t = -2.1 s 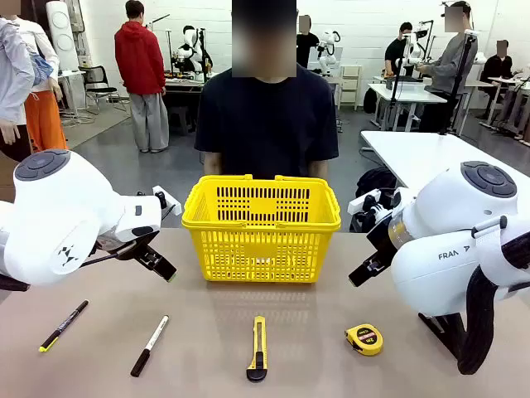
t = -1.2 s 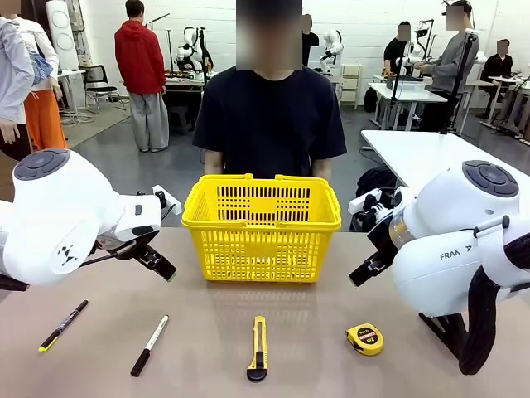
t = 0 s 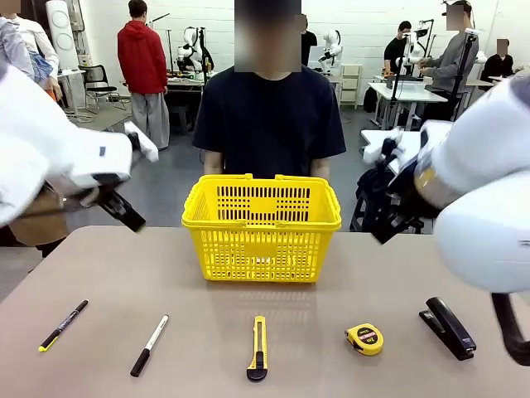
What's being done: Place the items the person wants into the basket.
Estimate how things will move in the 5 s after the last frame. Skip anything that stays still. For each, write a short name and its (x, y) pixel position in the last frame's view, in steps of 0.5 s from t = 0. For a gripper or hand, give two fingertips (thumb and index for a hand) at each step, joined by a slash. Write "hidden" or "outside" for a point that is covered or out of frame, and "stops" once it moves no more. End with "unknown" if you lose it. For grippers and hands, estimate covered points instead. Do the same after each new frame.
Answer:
hand on the left: outside outside outside outside outside outside outside (189, 83)/(176, 71) (158, 188)/(147, 199) (158, 209)/(147, 231) (165, 209)/(155, 239)
robot's left gripper: (140, 227)/(113, 201) (106, 160)/(73, 126) (112, 165)/(83, 136) (11, 91)/(15, 93) outside outside stops
robot's right gripper: (410, 211)/(378, 236) (447, 132)/(403, 171) (446, 139)/(405, 172) outside outside outside stops

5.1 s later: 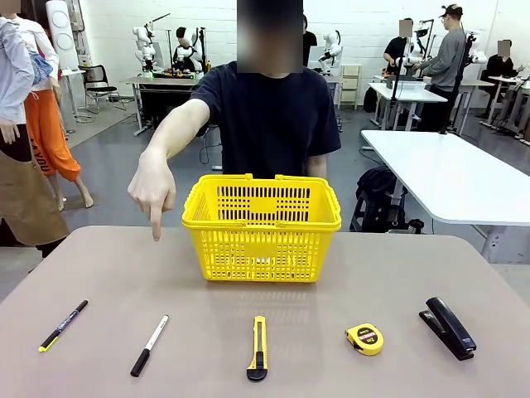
hand on the left: (166, 209)/(157, 240) (160, 208)/(152, 240) (159, 209)/(151, 241) (164, 205)/(156, 236) (171, 199)/(163, 230) (176, 197)/(166, 227) (177, 197)/(167, 226) (178, 193)/(169, 215) outside outside outside
robot's left gripper: outside (11, 257)/outside (98, 289)/(66, 258) (117, 281)/(81, 255) (120, 286)/(84, 259) (149, 311)/(113, 283) (166, 328)/(131, 305) (173, 338)/(139, 320) (174, 337)/(141, 322) (175, 334)/(144, 315) (173, 337)/(143, 317)

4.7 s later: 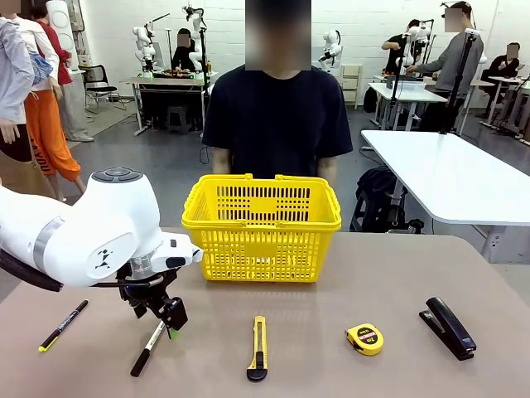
white marker with black cap: (150, 346) (150, 346) (150, 346) (150, 346) (150, 346) (150, 346) (152, 347) (136, 307) (120, 266) (104, 225) (104, 225)
robot's left gripper: (174, 334)/(144, 315) (173, 337)/(143, 317) (173, 337)/(143, 317) (176, 339)/(147, 319) (177, 343)/(148, 322) (175, 345)/(153, 328) (170, 339)/(162, 333) (168, 334)/(164, 332) (139, 275)/(136, 272) (127, 216)/(123, 212) (127, 216)/(124, 213)

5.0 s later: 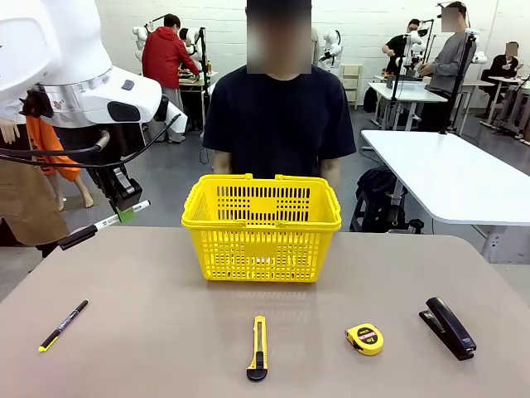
white marker with black cap: (104, 225) (151, 206) (231, 182) (246, 192) (245, 198) (243, 210) (243, 225) (246, 231) (250, 238) hidden hidden
robot's left gripper: (127, 216)/(124, 213) (168, 203)/(165, 199) (244, 183)/(243, 180) (259, 193)/(258, 190) (259, 190)/(258, 187) (255, 214)/(256, 212) (252, 237)/(252, 235) (258, 241)/(260, 230) (261, 241)/(263, 231) (261, 240)/(263, 225) (259, 195)/(262, 179)

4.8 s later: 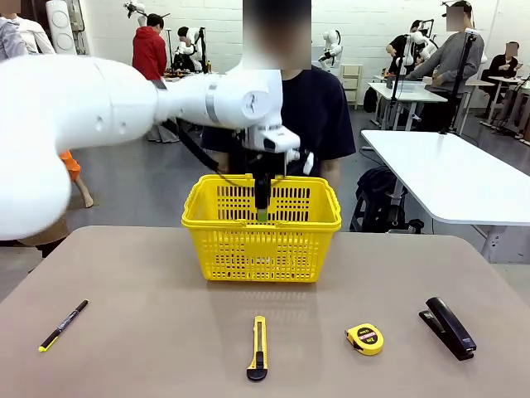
robot's left gripper: (262, 225)/(265, 210) (227, 174)/(227, 153) (157, 203)/(149, 174) (170, 208)/(160, 184) (163, 206)/(153, 179) (133, 154)/(126, 140) (16, 109)/(32, 97) outside outside outside outside

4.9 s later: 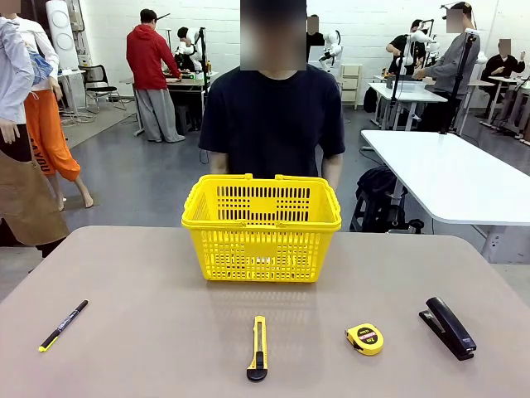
robot's right gripper: outside outside outside outside outside outside outside outside (517, 282)/(481, 292) (499, 287)/(465, 297) (493, 290)/(461, 302)

